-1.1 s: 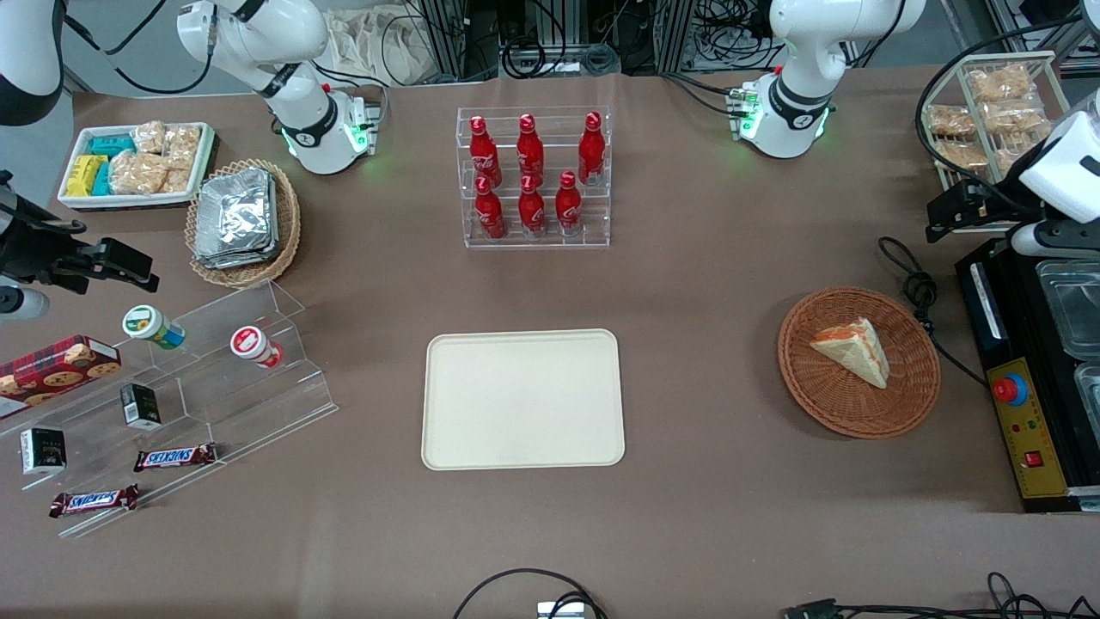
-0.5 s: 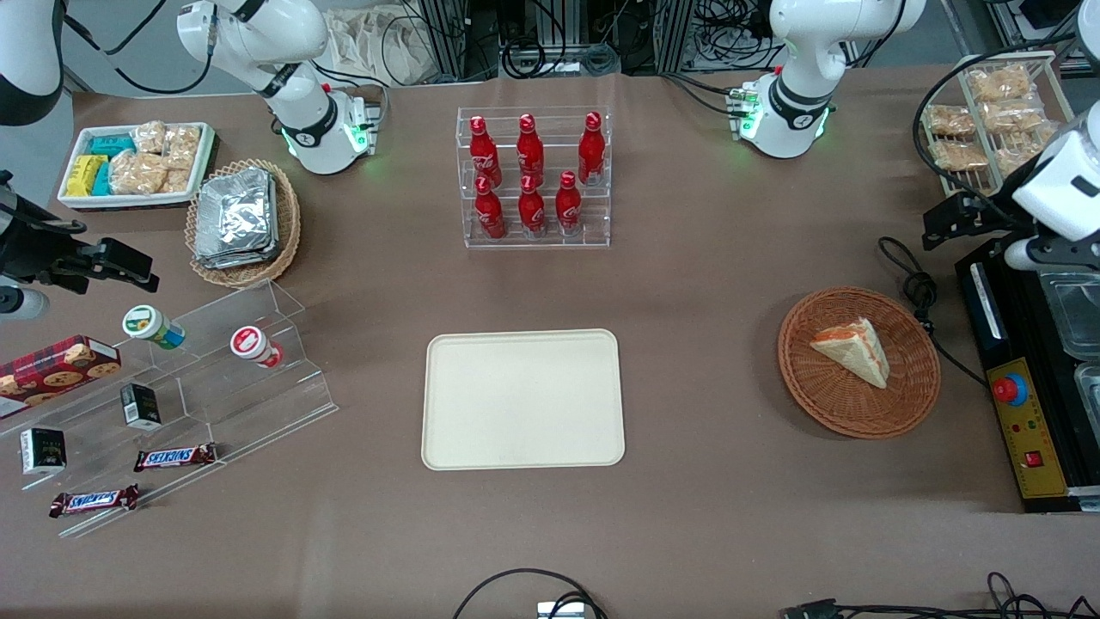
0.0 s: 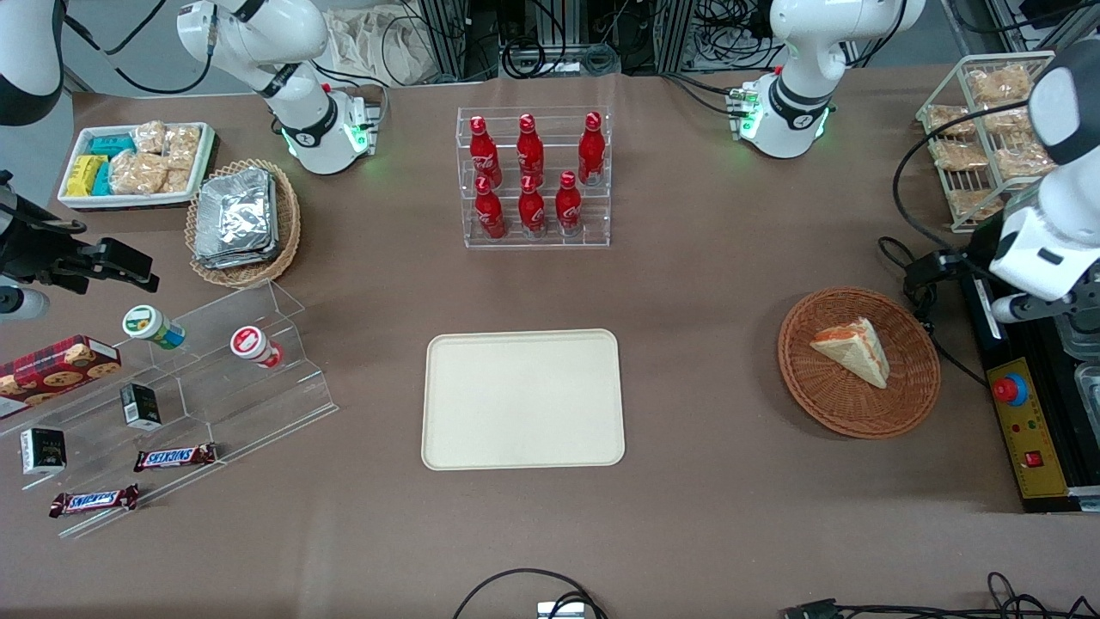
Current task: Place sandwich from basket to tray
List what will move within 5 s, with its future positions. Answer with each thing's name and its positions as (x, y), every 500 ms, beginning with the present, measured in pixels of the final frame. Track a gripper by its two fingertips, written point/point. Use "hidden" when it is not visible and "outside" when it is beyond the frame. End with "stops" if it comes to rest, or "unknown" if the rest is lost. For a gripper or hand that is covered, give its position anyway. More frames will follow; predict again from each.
wrapped triangular sandwich: (854, 351) (854, 351) (854, 351) (854, 351) (854, 351) (854, 351) (854, 351) (856, 351) (859, 351) (844, 358) (795, 377)
gripper: (910, 285)/(970, 273) (887, 312)/(933, 289) (875, 322)/(912, 294) (870, 341)/(900, 309) (861, 355)/(883, 319) (849, 363)/(868, 327) (845, 359)/(859, 332) (843, 346)/(855, 333) (853, 328)/(871, 321) (835, 339)/(858, 338) (788, 353)/(813, 354)

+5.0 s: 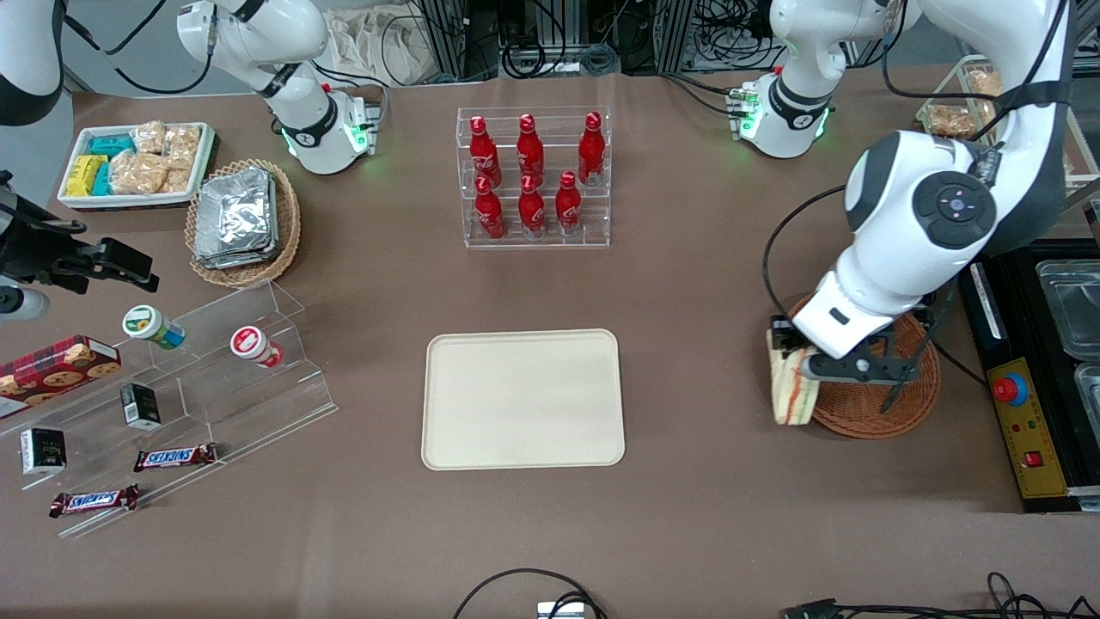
wrapped triangular sandwich: (792, 378) (698, 398) (626, 399) (598, 394) (589, 390) (581, 386) stops
gripper: (784, 354)/(810, 356) (686, 371)/(711, 370) (614, 378)/(637, 379) (581, 372)/(602, 372) (576, 371)/(596, 372) (566, 371)/(602, 371) (558, 381)/(605, 376) (594, 388)/(647, 377) (685, 389)/(742, 367) (749, 384)/(811, 365) (795, 369)/(859, 352)

